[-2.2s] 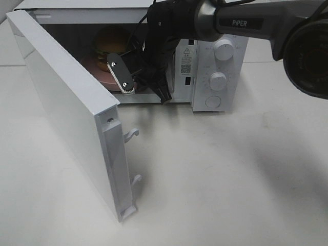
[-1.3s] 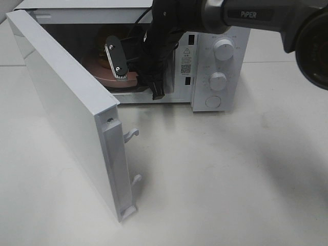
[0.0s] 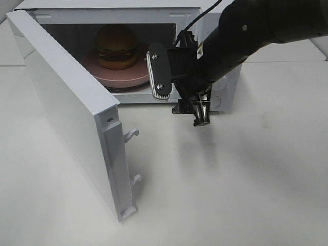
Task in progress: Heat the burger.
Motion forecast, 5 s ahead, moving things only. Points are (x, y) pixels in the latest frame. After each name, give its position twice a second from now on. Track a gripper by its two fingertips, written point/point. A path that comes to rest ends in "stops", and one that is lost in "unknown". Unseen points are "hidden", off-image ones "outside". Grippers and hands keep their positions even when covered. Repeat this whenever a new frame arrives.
right gripper: (173, 110)/(179, 38) (187, 114)/(209, 39) outside outside outside outside outside outside outside outside outside

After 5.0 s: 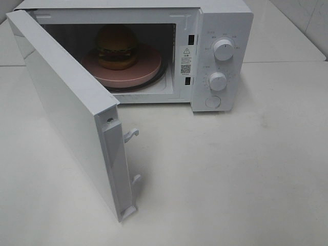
white microwave door: (73, 111) (73, 111) (73, 111) (73, 111) (73, 111) (73, 111) (73, 111) (73, 111) (73, 111) (73, 111) (101, 88)
left gripper: outside outside outside outside outside outside outside outside outside (36, 73)/(40, 77) (66, 66)/(70, 70)

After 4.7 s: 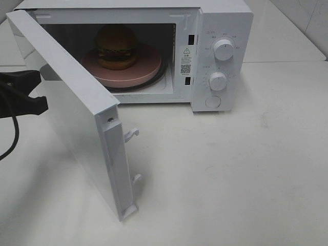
white microwave door: (74, 111) (109, 79) (110, 66) (110, 64) stops
left gripper: (36, 73)/(40, 77) (80, 62)/(85, 65) (116, 49)/(122, 51) (145, 49)/(152, 50) (148, 46)/(155, 48) (159, 64)/(167, 66) (159, 104)/(168, 109) (114, 110)/(124, 115) outside outside outside

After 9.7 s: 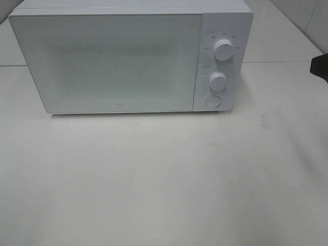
right gripper: outside outside outside (251, 94)/(296, 94) (231, 94)/(273, 94) (213, 83)/(249, 83) (203, 78)/(238, 79) (201, 82)/(236, 82) (199, 79)/(234, 79) stops

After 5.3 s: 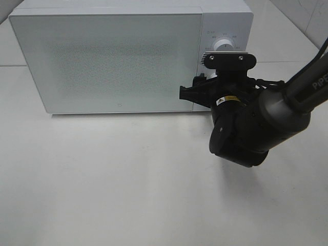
right gripper: (200, 77)/(234, 77) (200, 77)/(234, 77) (201, 81)/(234, 81) (201, 81)/(234, 81) (208, 81)/(227, 81) (208, 82)/(227, 81) (208, 81)/(227, 81) (209, 77)/(226, 85) (211, 75)/(225, 87) (214, 74)/(222, 89) (217, 73)/(219, 89)

